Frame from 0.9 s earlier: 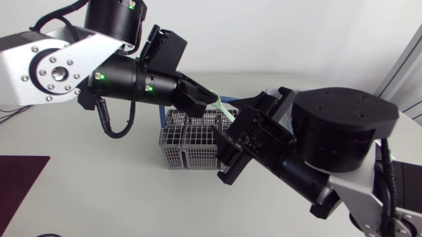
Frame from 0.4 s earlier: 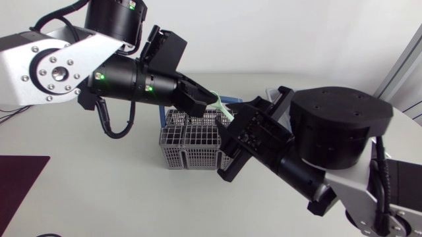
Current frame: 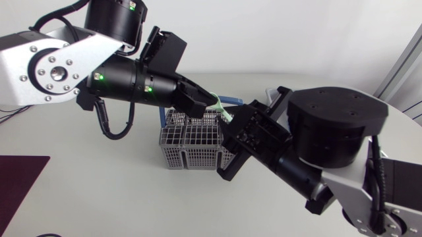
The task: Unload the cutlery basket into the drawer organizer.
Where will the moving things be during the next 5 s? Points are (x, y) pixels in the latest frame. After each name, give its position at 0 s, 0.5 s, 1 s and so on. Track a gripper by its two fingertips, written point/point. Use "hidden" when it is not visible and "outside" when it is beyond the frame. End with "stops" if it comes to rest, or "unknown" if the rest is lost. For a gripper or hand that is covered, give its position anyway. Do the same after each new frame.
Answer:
light green spoon: (230, 118) (230, 118) (230, 118) (231, 117) (233, 117) (231, 117) (268, 124) (312, 134) (334, 144) (338, 147) (338, 153)
robot's left gripper: (216, 107)/(218, 108) (217, 108)/(219, 109) (218, 108)/(220, 109) (219, 108)/(221, 109) (219, 108)/(221, 109) (196, 90)/(216, 102) (149, 55)/(175, 64) (127, 65)/(153, 77) (124, 68)/(150, 81) (123, 68)/(150, 81) (124, 72)/(150, 85)
robot's right gripper: (218, 118)/(224, 109) (220, 117)/(228, 108) (220, 119)/(229, 107) (222, 117)/(228, 109) (224, 111)/(226, 109) (224, 113)/(226, 111) (259, 121)/(260, 119) (306, 138)/(307, 136) (324, 151)/(325, 149) (331, 149)/(331, 148) (329, 161)/(329, 148)

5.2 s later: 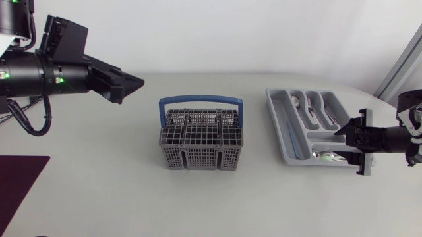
gray cutlery basket with blue handle: (201, 136) (201, 136) (200, 136) (198, 136) (193, 135) stops
robot's left gripper: (122, 77)/(148, 90) (126, 111)/(147, 128) (142, 129)/(153, 139) (160, 146)/(162, 148) (155, 144)/(157, 146) (150, 142)/(152, 144) (131, 132)/(134, 135) (92, 108)/(115, 125) (65, 104)/(98, 117) (55, 111)/(89, 118) (55, 135)/(91, 140)
robot's right gripper: (332, 154)/(333, 136) (288, 131)/(297, 108) (253, 137)/(260, 125) (239, 132)/(240, 130) (234, 131)/(234, 131) (239, 129)/(240, 129) (257, 117)/(260, 115) (282, 121)/(308, 99) (313, 129)/(349, 109) (339, 132)/(384, 118) (334, 141)/(376, 136)

